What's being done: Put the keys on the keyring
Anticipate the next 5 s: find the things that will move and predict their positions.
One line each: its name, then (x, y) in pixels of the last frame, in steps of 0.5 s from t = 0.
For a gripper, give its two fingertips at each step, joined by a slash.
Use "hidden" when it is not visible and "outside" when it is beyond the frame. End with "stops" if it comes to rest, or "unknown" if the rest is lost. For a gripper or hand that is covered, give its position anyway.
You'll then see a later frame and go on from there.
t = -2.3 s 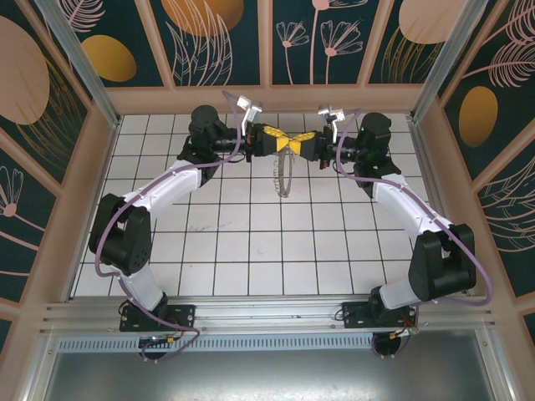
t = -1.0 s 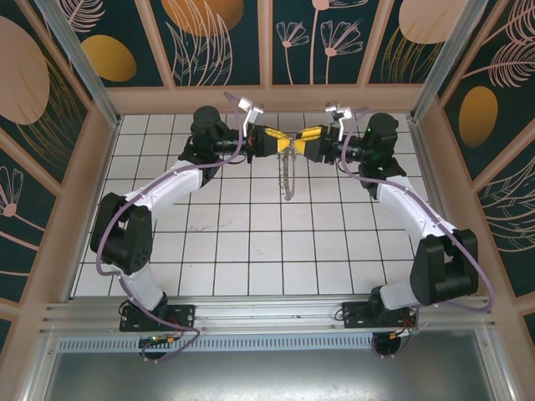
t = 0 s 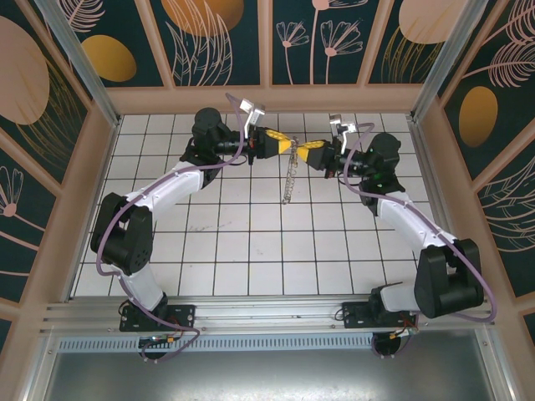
large metal keyring with small rings: (291, 170) (290, 170) (291, 170) (290, 170) (282, 169) (283, 169) (286, 164) (283, 156) (282, 154) (282, 155) (281, 158)
yellow-headed key: (297, 156) (297, 156) (297, 156) (296, 156) (294, 156) (295, 155) (294, 152) (292, 144) (290, 140) (287, 140) (291, 144)
robot's left gripper: (289, 142)/(289, 142) (288, 142)/(288, 142) (288, 141)/(288, 141) (288, 141)/(288, 141) (288, 141)/(288, 141) (287, 142)/(287, 142) (285, 136)/(286, 136) (282, 123)/(282, 123) stops
robot's right gripper: (298, 149)/(298, 149) (295, 153)/(295, 151) (302, 151)/(304, 146) (298, 149)/(300, 145) (295, 149)/(295, 149) (290, 154)/(291, 152) (306, 142)/(308, 139) (305, 128)/(306, 126) (291, 125)/(291, 122) (287, 123)/(288, 120) (287, 122)/(287, 122)

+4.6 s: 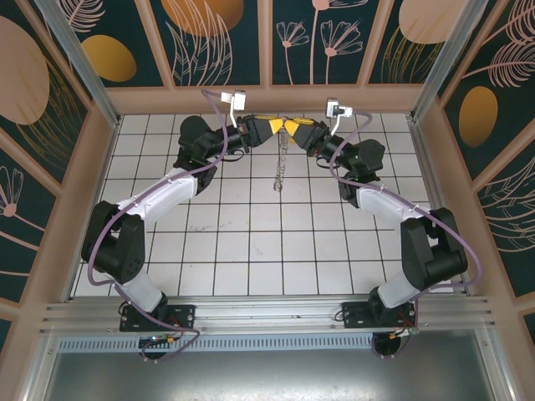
large metal keyring with small rings: (282, 155) (281, 160) (282, 169) (282, 170) (285, 167) (287, 170) stops
yellow-headed key: (287, 140) (292, 146) (298, 155) (301, 160) (301, 161) (301, 161) (301, 159) (298, 157) stops
robot's left gripper: (280, 121)/(280, 121) (280, 123)/(281, 125) (273, 116)/(278, 123) (280, 136)/(282, 142) (283, 141)/(284, 146) (285, 141)/(285, 146) (285, 142)/(286, 145) (287, 141)/(287, 141) (290, 145)/(290, 146) (290, 142)/(290, 142) (290, 141)/(290, 141)
robot's right gripper: (287, 122)/(287, 120) (287, 124)/(287, 124) (288, 136)/(288, 136) (290, 144)/(290, 144) (290, 144)/(291, 144) (290, 143)/(291, 143) (291, 142)/(291, 142) (291, 140)/(291, 140) (307, 141)/(311, 136) (304, 154)/(307, 149) (295, 158)/(299, 153)

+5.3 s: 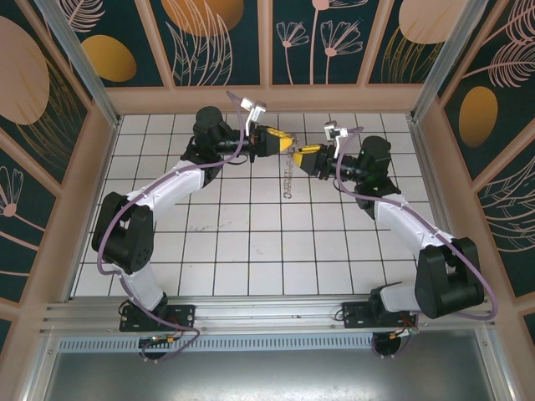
robot's left gripper: (290, 140)/(290, 140) (289, 141)/(289, 141) (289, 142)/(289, 142) (289, 140)/(289, 141) (289, 140)/(289, 140) (289, 140)/(289, 140) (289, 139)/(289, 139) (288, 137)/(288, 139) (276, 122)/(278, 129) (281, 136)/(282, 140) (282, 142)/(283, 146)
robot's right gripper: (294, 155)/(297, 152) (290, 157)/(290, 157) (285, 161)/(287, 158) (305, 148)/(308, 145) (299, 142)/(301, 139) (295, 141)/(296, 140) (293, 140)/(294, 139) (294, 138)/(294, 138) (292, 141)/(292, 141) (290, 147)/(291, 147) (290, 147)/(290, 147)

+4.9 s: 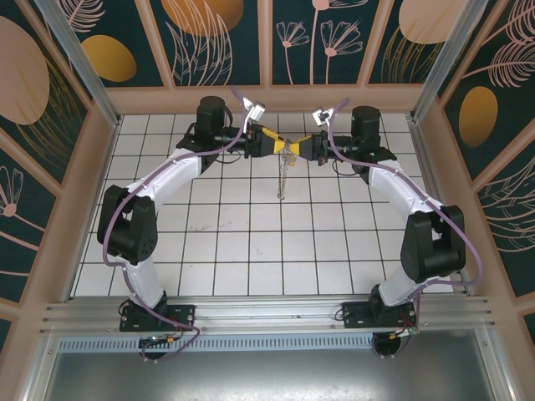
large metal keyring with small rings: (284, 169) (285, 166) (283, 171) (282, 169) (281, 166) (281, 162) (282, 160) (283, 160) (284, 158) (274, 155) (276, 154)
yellow-headed key: (292, 160) (290, 160) (292, 163) (291, 157) (290, 152) (289, 148) stops
robot's left gripper: (281, 140)/(283, 144) (286, 144)/(286, 147) (285, 148)/(286, 149) (285, 146)/(285, 146) (284, 137)/(284, 137) (285, 135)/(285, 135) (284, 132)/(284, 132) stops
robot's right gripper: (290, 147)/(290, 147) (289, 147)/(289, 147) (289, 146)/(289, 146) (294, 144)/(296, 141) (304, 154)/(308, 150) (300, 153)/(303, 148) (300, 144)/(304, 139) (291, 141)/(295, 136) (290, 140)/(291, 139) (287, 142)/(287, 142) (280, 143)/(282, 140)

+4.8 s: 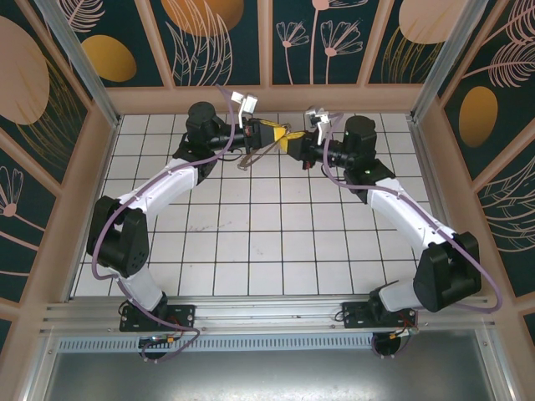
large metal keyring with small rings: (263, 150) (296, 161) (295, 157) (280, 152) (279, 155) (282, 155) (284, 153) (284, 153) (285, 162) stops
yellow-headed key: (283, 142) (293, 150) (289, 146) (283, 141) (287, 142) (286, 141) (288, 141) (288, 144) (288, 153) stops
robot's left gripper: (284, 130)/(284, 131) (287, 133)/(287, 133) (286, 129)/(286, 130) (285, 125)/(285, 125) (285, 126)/(285, 126) (285, 127)/(285, 127) (285, 127)/(285, 127) (276, 127)/(280, 130) (274, 123)/(277, 127) (278, 134)/(279, 137) (282, 138)/(283, 140)
robot's right gripper: (280, 141)/(280, 141) (305, 139)/(309, 135) (308, 126)/(309, 124) (303, 125)/(303, 124) (295, 125)/(295, 125) (292, 125)/(292, 124) (291, 125)/(291, 125) (289, 127)/(289, 127) (290, 140)/(290, 140) stops

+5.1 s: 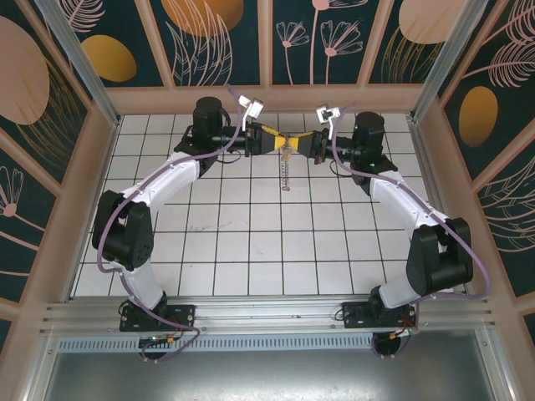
large metal keyring with small rings: (285, 163) (285, 167) (283, 166) (285, 164) (288, 163) (289, 161) (287, 159) (284, 156) (281, 154) (282, 153) (287, 152)
robot's right gripper: (290, 140)/(290, 140) (291, 140)/(291, 140) (291, 137)/(291, 137) (292, 137)/(292, 136) (305, 142)/(309, 139) (296, 154)/(300, 150) (287, 156)/(290, 152) (288, 151)/(288, 151) (281, 149)/(281, 149) (286, 149)/(286, 149) (290, 149)/(290, 149)

